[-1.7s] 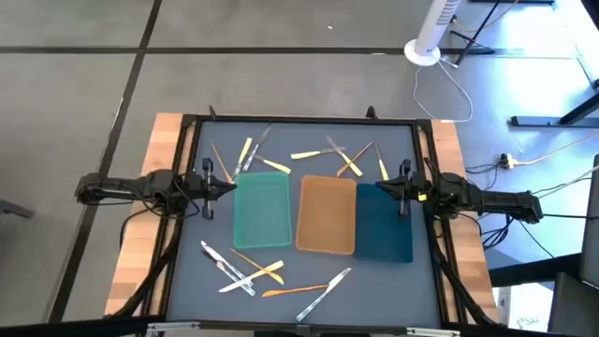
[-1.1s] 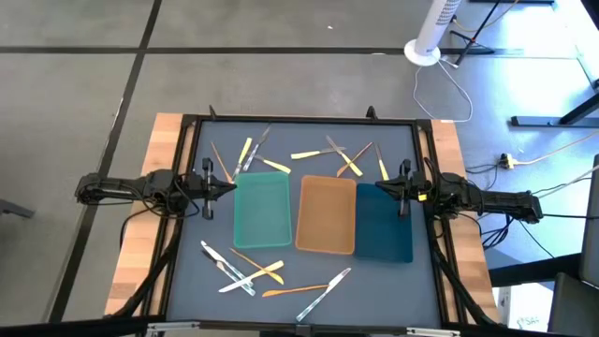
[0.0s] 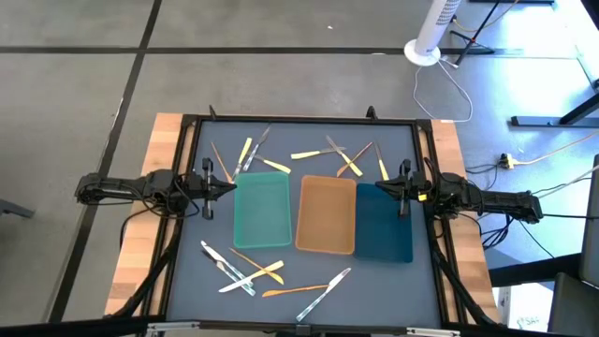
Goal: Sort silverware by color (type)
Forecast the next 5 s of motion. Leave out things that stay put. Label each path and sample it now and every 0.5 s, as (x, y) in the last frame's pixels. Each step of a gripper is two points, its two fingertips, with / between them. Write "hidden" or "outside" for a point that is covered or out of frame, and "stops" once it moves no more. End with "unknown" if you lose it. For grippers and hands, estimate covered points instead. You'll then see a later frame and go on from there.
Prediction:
robot's right gripper: (375, 184)/(375, 184) (376, 185)/(376, 181) (376, 186)/(378, 171) (378, 182)/(380, 165) (389, 163)/(393, 149) (383, 148)/(395, 138) (388, 137)/(405, 131) (385, 143)/(402, 141) (382, 156)/(399, 152) (379, 166)/(395, 161) (376, 171)/(391, 165)

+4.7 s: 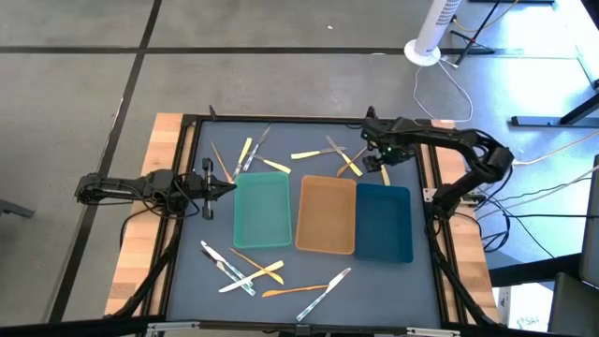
robot's right gripper: (378, 169)/(394, 164) (375, 173)/(391, 166) (375, 175)/(390, 168) (375, 176)/(387, 169) (375, 174)/(383, 170) (376, 173)/(381, 171) (377, 173)/(380, 171) (378, 173)/(380, 172) (381, 172)/(384, 171) (388, 168)/(391, 167) (390, 165)/(392, 164)

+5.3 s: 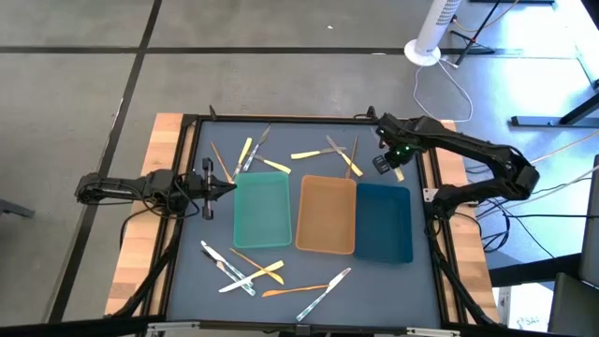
yellow-handled knife: (387, 154) (381, 170) (376, 186) (377, 200) (379, 210) (381, 217) stops
robot's right gripper: (390, 164)/(393, 163) (383, 174)/(386, 173) (379, 197)/(381, 196) (381, 212)/(383, 211) (386, 226)/(389, 225) (383, 229)/(386, 228) stops

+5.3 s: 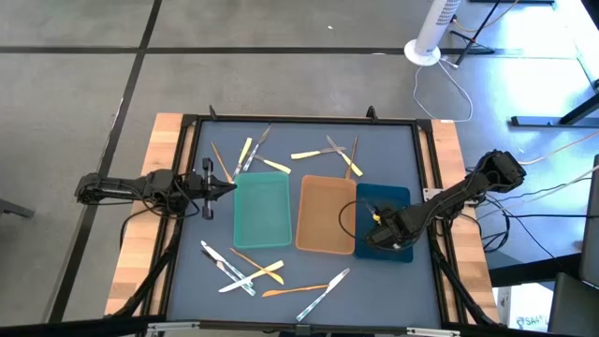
robot's left gripper: (237, 187)/(237, 187) (237, 187)/(237, 187) (235, 182)/(235, 185) (230, 174)/(230, 183) (234, 178)/(233, 188) (257, 207)/(253, 216) (262, 245)/(257, 254) (255, 263)/(252, 272) stops
robot's right gripper: (379, 233)/(388, 230) (377, 233)/(390, 229) (378, 234)/(390, 230) (381, 226)/(394, 221) (368, 223)/(381, 216) (361, 227)/(372, 220) (358, 223)/(368, 213) (355, 219)/(365, 208) (349, 222)/(356, 209) stops

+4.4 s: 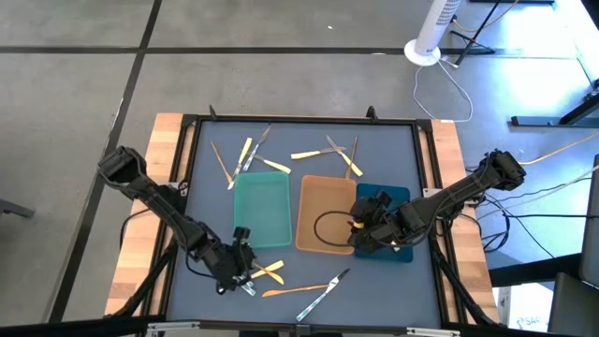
orange plastic knife: (257, 266) (256, 266) (255, 267) (255, 267) (255, 267) (256, 268) (257, 266) (259, 264) (261, 256) (263, 230) (266, 206)
robot's left gripper: (256, 260)/(254, 269) (252, 265)/(250, 273) (254, 261)/(253, 269) (252, 261)/(251, 269) (252, 262)/(251, 268) (252, 263)/(251, 268) (252, 264)/(251, 266) (252, 262)/(252, 264) (256, 259)/(256, 261) (260, 230)/(260, 231) (266, 209)/(267, 210)

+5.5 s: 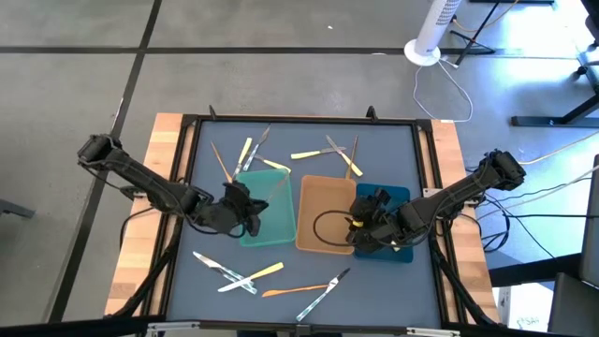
orange plastic knife: (268, 198) (260, 194) (262, 194) (265, 201) (268, 208) stops
robot's left gripper: (267, 203)/(268, 204) (259, 200)/(260, 200) (260, 200)/(261, 201) (266, 209)/(267, 210) (266, 210)/(267, 211) (266, 210)/(267, 211) (266, 210)/(267, 211) (266, 209)/(268, 210) (267, 205)/(268, 206) (266, 190)/(267, 192) (264, 173)/(266, 175)
robot's right gripper: (346, 217)/(354, 205) (345, 216)/(354, 204) (345, 215)/(353, 202) (345, 215)/(353, 202) (345, 215)/(353, 202) (345, 215)/(353, 202) (345, 215)/(353, 202) (345, 215)/(354, 202) (346, 213)/(354, 200) (349, 188)/(354, 174) (355, 158)/(354, 144)

